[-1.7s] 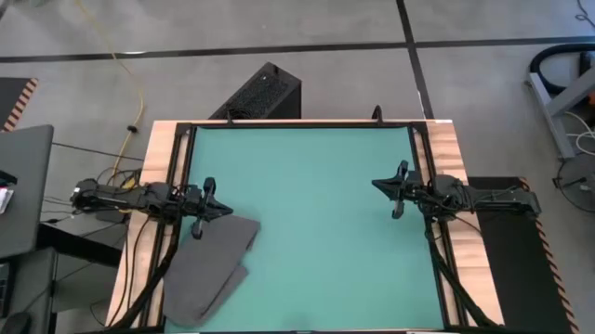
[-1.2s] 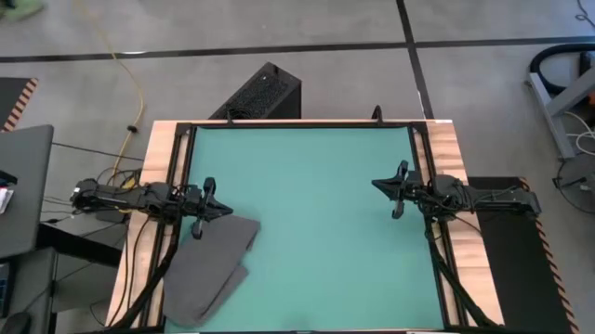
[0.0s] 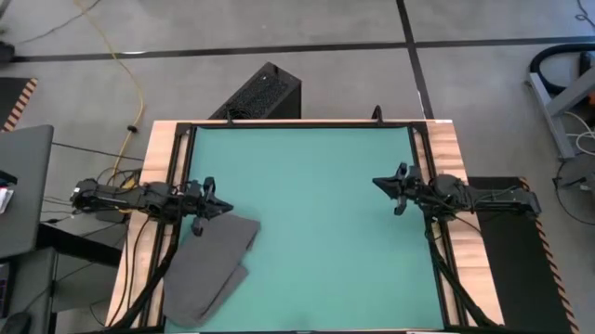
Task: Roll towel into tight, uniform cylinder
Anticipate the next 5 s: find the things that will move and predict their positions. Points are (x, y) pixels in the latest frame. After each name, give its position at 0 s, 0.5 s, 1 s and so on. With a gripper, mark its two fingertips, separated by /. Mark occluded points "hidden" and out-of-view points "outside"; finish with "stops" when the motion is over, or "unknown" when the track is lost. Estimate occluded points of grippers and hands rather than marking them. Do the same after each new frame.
gray towel: (207, 268) (207, 268) (207, 268) (207, 268) (207, 268) (207, 268) (207, 268) (207, 268) (214, 257) (244, 223) (281, 224)
robot's left gripper: (233, 208)/(233, 208) (217, 197)/(214, 204) (222, 207)/(219, 217) (206, 180)/(210, 188) (195, 172)/(198, 179) (195, 170)/(199, 176) (194, 167)/(199, 173) (194, 166)/(199, 172) (194, 166)/(199, 172) (202, 171)/(207, 178) (239, 191)/(242, 200)
robot's right gripper: (371, 181)/(372, 180) (377, 178)/(377, 173) (318, 213)/(317, 194) (256, 243)/(252, 225) (215, 219)/(215, 203) (216, 210)/(218, 196) (218, 214)/(220, 200) (222, 221)/(224, 207) (225, 216)/(225, 216) (258, 187)/(258, 186) (289, 210)/(289, 210)

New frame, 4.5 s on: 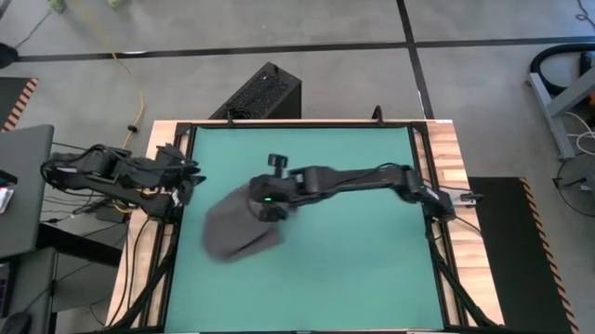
gray towel: (244, 223) (281, 224) (280, 250) (280, 254) (286, 253) (287, 204) (292, 194) (299, 231) (306, 253) (306, 261) (306, 262)
robot's left gripper: (202, 171)/(207, 178) (239, 191)/(242, 200) (265, 202)/(263, 221) (289, 218)/(283, 235) (293, 240)/(292, 243) (276, 188)/(276, 188) (256, 176)/(256, 176) (258, 256)/(258, 256) (249, 282)/(246, 288) (246, 260)/(242, 270) (246, 247)/(243, 257)
robot's right gripper: (258, 187)/(258, 186) (289, 210)/(289, 210) (296, 232)/(296, 231) (294, 233)/(294, 232) (295, 236)/(295, 235) (305, 188)/(305, 187) (309, 183)/(309, 182) (319, 270)/(319, 269) (326, 304)/(326, 300) (309, 293)/(309, 276) (296, 269)/(296, 253)

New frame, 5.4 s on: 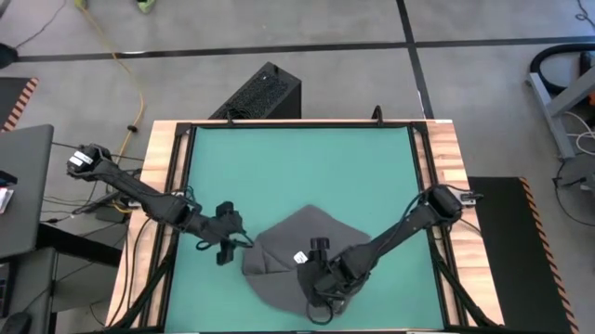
gray towel: (306, 262) (306, 262) (306, 263) (306, 263) (306, 263) (306, 264) (306, 266) (302, 248) (296, 215) (311, 130) (296, 137)
robot's left gripper: (247, 234)/(248, 244) (250, 237)/(251, 247) (251, 264)/(251, 265) (255, 264)/(255, 264) (255, 261)/(255, 261) (255, 261)/(255, 261) (256, 260)/(256, 260) (255, 253)/(255, 253) (258, 189)/(258, 190) (246, 102)/(246, 102) (252, 140)/(252, 140)
robot's right gripper: (307, 281)/(307, 265) (312, 285)/(312, 269) (316, 285)/(316, 271) (305, 280)/(307, 266) (305, 275)/(307, 259) (311, 279)/(313, 266) (311, 278)/(311, 277) (311, 257)/(311, 256) (319, 192)/(319, 191) (358, 91)/(359, 91) (347, 130)/(347, 129)

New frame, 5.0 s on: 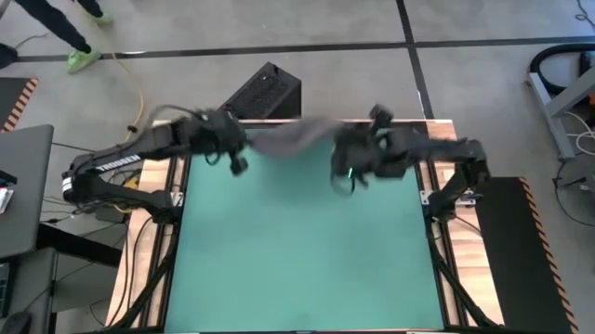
gray towel: (296, 137) (299, 199) (291, 217) (290, 219) (288, 221) stops
robot's left gripper: (252, 140)/(252, 140) (245, 223)/(245, 223) (245, 243)/(245, 243) (244, 241)/(244, 241) (237, 253)/(236, 258) (224, 267)/(218, 280) (237, 269)/(233, 282) (239, 282)/(234, 295) (235, 286)/(229, 298) (236, 282)/(229, 295) (242, 280)/(235, 293)
robot's right gripper: (347, 130)/(347, 129) (337, 235)/(337, 234) (336, 251)/(336, 251) (324, 233)/(325, 232) (327, 238)/(327, 238) (332, 249)/(333, 249) stops

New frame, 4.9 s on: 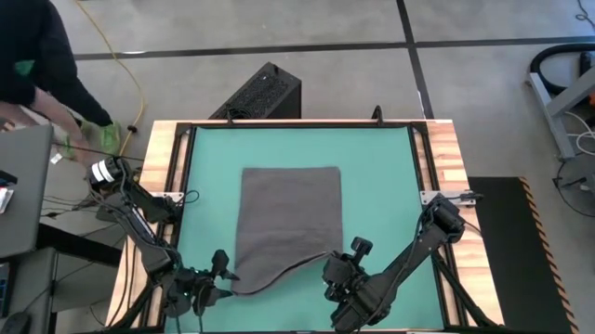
gray towel: (287, 225) (287, 225) (287, 225) (287, 222) (287, 219) (287, 215) (288, 208) (289, 207) (289, 204) (290, 201) (291, 197)
robot's left gripper: (241, 281)/(235, 294) (241, 285)/(234, 295) (245, 286)/(240, 296) (243, 294)/(242, 297) (246, 286)/(246, 286) (248, 246)/(248, 246) (250, 212)/(250, 212) (248, 198)/(248, 198) (247, 191)/(247, 191) (247, 184)/(247, 184) (247, 173)/(247, 173)
robot's right gripper: (334, 253)/(334, 252) (333, 254)/(334, 253) (333, 254)/(334, 253) (334, 255)/(335, 255) (332, 255)/(333, 254) (325, 227)/(325, 227) (331, 204)/(331, 204) (336, 190)/(336, 189) (336, 187)/(336, 186) (335, 179)/(335, 179) (336, 165)/(336, 164)

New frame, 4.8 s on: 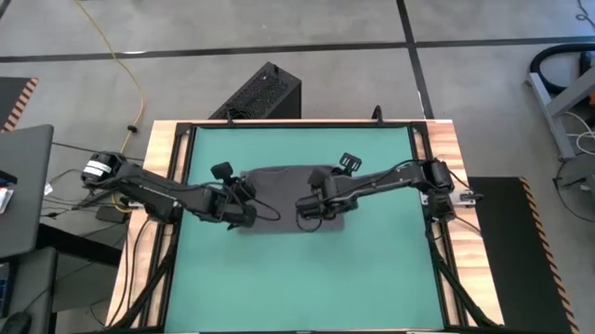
robot's left gripper: (247, 177)/(247, 177) (248, 171)/(248, 171) (248, 169)/(248, 169) (249, 172)/(249, 172) (249, 172)/(251, 177) (250, 170)/(255, 179) (250, 186)/(253, 197) (230, 183)/(237, 189) (232, 179)/(240, 181) (237, 182)/(245, 183) (241, 180)/(251, 180)
robot's right gripper: (338, 169)/(338, 168) (332, 161)/(333, 160) (326, 158)/(327, 157) (327, 159)/(327, 158) (324, 162)/(327, 158) (327, 158)/(333, 150) (338, 177)/(344, 169) (341, 198)/(346, 190) (340, 202)/(345, 192) (341, 207)/(345, 198) (340, 208)/(345, 199)

